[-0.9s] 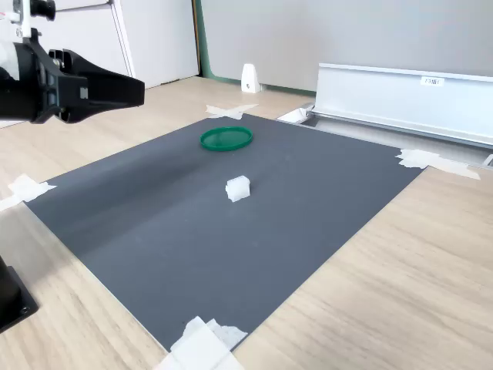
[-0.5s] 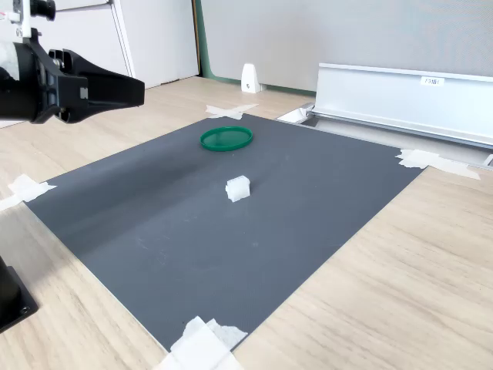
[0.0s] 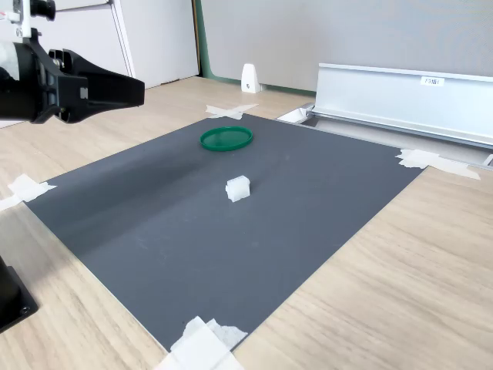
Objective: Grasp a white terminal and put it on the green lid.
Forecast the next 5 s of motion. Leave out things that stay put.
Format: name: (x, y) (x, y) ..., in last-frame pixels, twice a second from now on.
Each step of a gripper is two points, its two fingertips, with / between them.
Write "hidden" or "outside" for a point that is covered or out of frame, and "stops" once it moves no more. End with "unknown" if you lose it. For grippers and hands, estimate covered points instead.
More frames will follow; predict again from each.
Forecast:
white terminal block: (238, 188) (238, 188) (238, 188) (238, 188) (238, 188) (238, 188) (238, 188) (238, 188) (238, 188) (230, 169) (226, 98)
gripper: (134, 90)/(134, 90) (134, 90)/(134, 90) (133, 80)/(133, 80) (148, 65)/(148, 65) (162, 100)/(162, 100) (180, 130)/(206, 133) (190, 156)/(242, 164) (218, 170)/(265, 181) (224, 182)/(253, 190) (229, 165)/(236, 167) (223, 97)/(229, 97)

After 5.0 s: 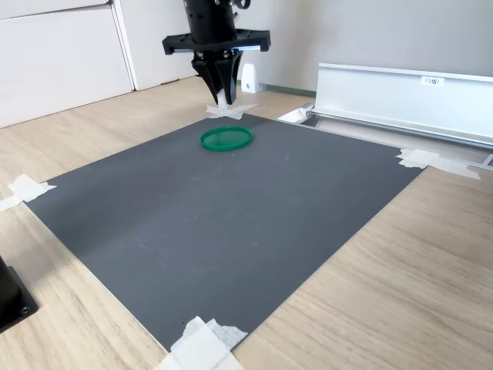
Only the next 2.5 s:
white terminal block: (226, 98) (229, 117) (231, 132) stops
gripper: (223, 97)/(229, 97) (228, 122)/(234, 123) (216, 119)/(251, 121) (237, 73)/(248, 72) outside (157, 32)/(157, 32)

